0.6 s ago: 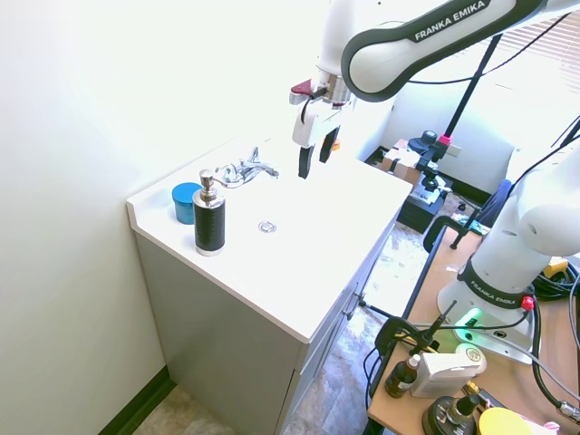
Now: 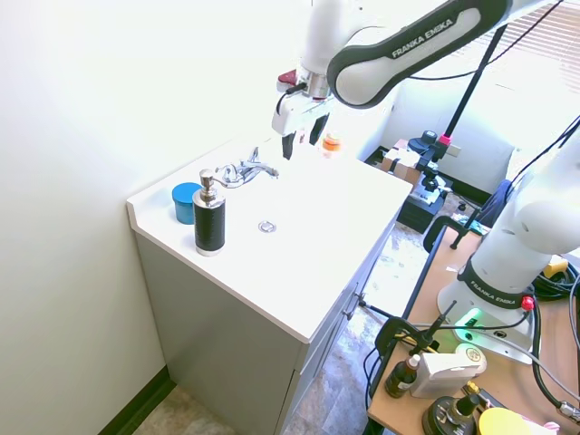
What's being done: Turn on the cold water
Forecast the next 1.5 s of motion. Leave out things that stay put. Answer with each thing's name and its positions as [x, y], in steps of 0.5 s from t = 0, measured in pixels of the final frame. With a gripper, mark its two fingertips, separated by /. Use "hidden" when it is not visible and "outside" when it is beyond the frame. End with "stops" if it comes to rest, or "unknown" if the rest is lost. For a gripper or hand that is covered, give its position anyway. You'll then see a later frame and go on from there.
robot gripper: [287, 160]/[312, 144] [275, 149]/[299, 136] [262, 138]/[287, 127] [266, 140]/[291, 130]

